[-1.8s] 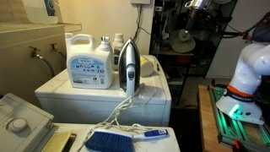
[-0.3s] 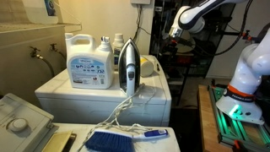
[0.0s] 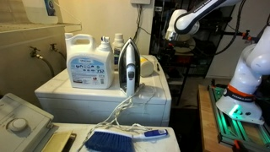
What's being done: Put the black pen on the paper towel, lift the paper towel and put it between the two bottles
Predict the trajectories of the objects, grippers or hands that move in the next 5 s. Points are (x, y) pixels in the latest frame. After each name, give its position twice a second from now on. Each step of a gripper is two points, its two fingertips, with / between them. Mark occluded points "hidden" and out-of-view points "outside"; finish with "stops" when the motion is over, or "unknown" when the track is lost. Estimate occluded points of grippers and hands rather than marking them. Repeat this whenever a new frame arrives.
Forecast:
black pen: (158, 67) (158, 67) (158, 67) (157, 67) (157, 65) (156, 61) (152, 59) (148, 58) stops
gripper: (167, 62)/(159, 62) (164, 64)/(157, 65) (160, 66)/(155, 67) (157, 67)/(155, 67) (155, 62)/(154, 62) (155, 61)/(154, 61) (155, 57)/(153, 57) (149, 59)/(148, 58) (147, 60)/(146, 60) (149, 59)/(143, 57) (154, 56)/(145, 53)

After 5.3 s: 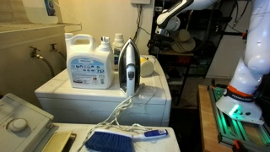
gripper: (158, 54)/(149, 52) (160, 56)/(152, 55) (158, 59)/(150, 57) (154, 61)/(151, 60) (152, 60)/(152, 59) (147, 57)/(146, 57) (145, 60)/(142, 60) (145, 59)/(138, 57) (146, 58)/(138, 55) (148, 60)/(140, 58) (149, 62)/(141, 61)

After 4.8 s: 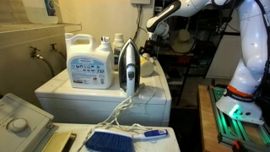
white paper towel: (145, 58) (145, 59) (144, 58) (143, 54) (142, 50) (139, 42) (130, 41) (120, 43) (115, 49) (114, 54) (113, 56)
gripper: (149, 61)/(141, 59) (148, 63)/(142, 62) (146, 61)/(144, 61) (147, 55)/(145, 55) (146, 54)/(145, 54) (143, 43)/(141, 43) (135, 38)/(134, 37) (125, 47)/(124, 47) (119, 52)/(118, 52) (118, 57)/(116, 56) (117, 58)/(116, 58)

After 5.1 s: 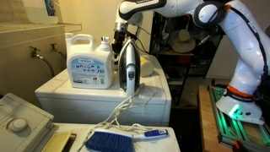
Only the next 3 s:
gripper: (117, 58)/(116, 58) (117, 59)/(115, 59) (117, 53)/(111, 53) (116, 47)/(109, 47) (121, 30)/(111, 28) (135, 20)/(125, 18) (148, 23)/(139, 21)

